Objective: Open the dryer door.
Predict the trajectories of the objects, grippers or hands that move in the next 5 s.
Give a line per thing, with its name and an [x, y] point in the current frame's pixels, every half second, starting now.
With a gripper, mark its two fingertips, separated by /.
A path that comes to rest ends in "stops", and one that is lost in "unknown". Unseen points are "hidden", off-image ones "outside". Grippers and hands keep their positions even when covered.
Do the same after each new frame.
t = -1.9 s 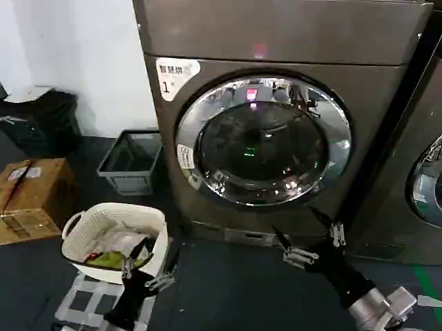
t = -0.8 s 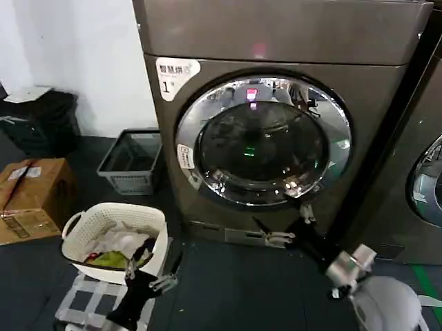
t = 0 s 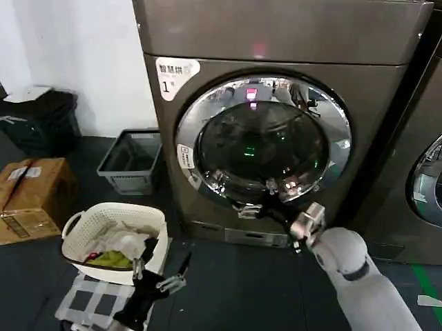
round chrome-rimmed dryer door: [263, 141] [263, 141] [263, 141] [263, 141] [263, 141] [263, 141] [262, 142] [261, 148] [261, 158] [261, 168] [264, 176]
robot's left gripper: [161, 240]/[188, 250] [160, 238]/[186, 247] [156, 236]/[183, 245] [153, 235]/[180, 244] [154, 237]/[180, 246] [154, 237]/[180, 246] [153, 237]/[180, 246] [150, 235]/[177, 243] [140, 235]/[166, 245] [126, 227]/[152, 238] [122, 211]/[147, 223]
robot's right gripper: [222, 186]/[240, 169] [206, 183]/[224, 166] [196, 175]/[214, 159] [184, 173]/[201, 156] [178, 172]/[195, 156] [176, 172]/[192, 156] [166, 173]/[182, 156] [170, 193]/[182, 173] [174, 215]/[184, 189] [180, 239]/[187, 208] [193, 269]/[193, 232]

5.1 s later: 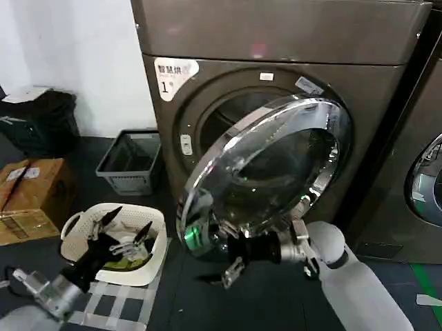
round chrome-rimmed dryer door: [264, 178] [269, 185] [273, 189] [278, 193] [282, 197] [285, 199] [293, 207] [311, 219] [336, 228] [364, 232] [385, 232]
robot's left gripper: [122, 208]/[147, 220] [136, 192]/[158, 203] [165, 182]/[185, 196] [188, 180]/[206, 194] [203, 183]/[221, 200] [222, 193]/[239, 212] [239, 200]/[256, 221] [257, 208]/[274, 233] [280, 217]/[296, 244] [303, 226]/[321, 255] [322, 232]/[340, 262]
robot's right gripper: [197, 276]/[196, 238] [213, 298]/[207, 256] [231, 309]/[224, 264] [252, 295]/[249, 252] [283, 283]/[285, 245] [342, 259]/[354, 229] [434, 247]/outside outside outside outside outside

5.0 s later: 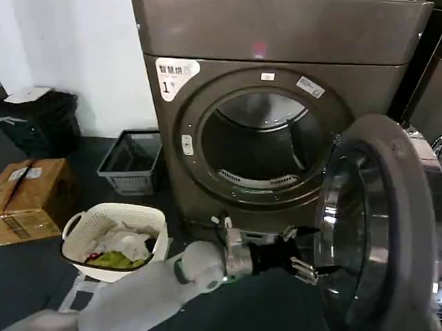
round chrome-rimmed dryer door: [384, 232] [400, 230] [413, 226] [420, 222] [425, 219] [429, 216] stops
robot's left gripper: [321, 232]/[338, 262] [339, 229]/[358, 258] [360, 220]/[381, 248] [374, 218]/[398, 246] [390, 216]/[416, 244] [394, 210]/[420, 237] [396, 207]/[424, 233] [397, 211]/[423, 238] [390, 209]/[415, 238] [364, 204]/[385, 233] [317, 203]/[330, 234]

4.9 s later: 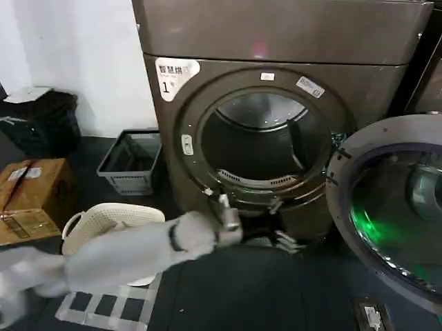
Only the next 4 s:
robot's left gripper: [325, 202]/[340, 232] [255, 204]/[263, 231] [202, 206]/[207, 231] [160, 211]/[165, 234] [134, 220]/[139, 242] [110, 233]/[115, 256] [104, 235]/[110, 257] [98, 237]/[104, 260] [93, 236]/[99, 258]

